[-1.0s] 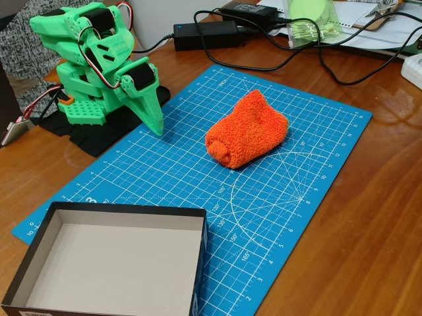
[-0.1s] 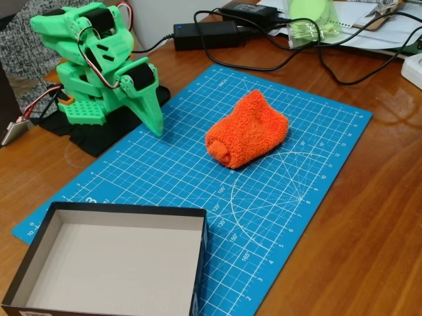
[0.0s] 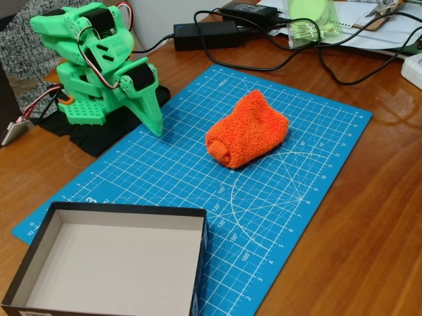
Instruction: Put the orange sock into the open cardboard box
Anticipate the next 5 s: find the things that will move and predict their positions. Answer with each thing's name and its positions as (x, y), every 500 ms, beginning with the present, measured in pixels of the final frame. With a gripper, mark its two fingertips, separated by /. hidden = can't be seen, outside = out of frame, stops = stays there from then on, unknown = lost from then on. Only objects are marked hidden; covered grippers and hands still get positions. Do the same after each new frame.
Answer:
orange sock: (247, 131) (247, 131) (249, 133) (248, 134) (207, 125) (148, 141) (127, 189) (106, 236) (128, 249) (122, 260) (122, 260)
gripper: (160, 134)/(160, 134) (182, 112)/(185, 110) (239, 129)/(256, 131) (244, 147)/(256, 148) (229, 108)/(230, 107) (79, 169)/(79, 170) (37, 216)/(34, 217) (100, 241)/(99, 243) (125, 251)/(123, 255) (117, 226)/(108, 246) (193, 86)/(193, 86)

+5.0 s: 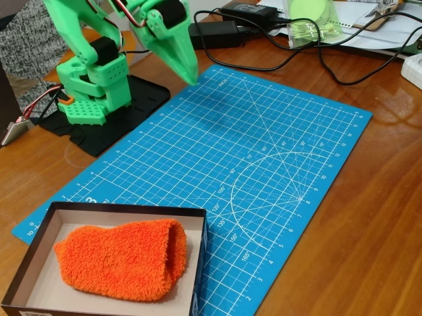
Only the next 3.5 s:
gripper: (193, 86)/(193, 86) (170, 122)/(170, 122) (164, 128)/(164, 128) stops

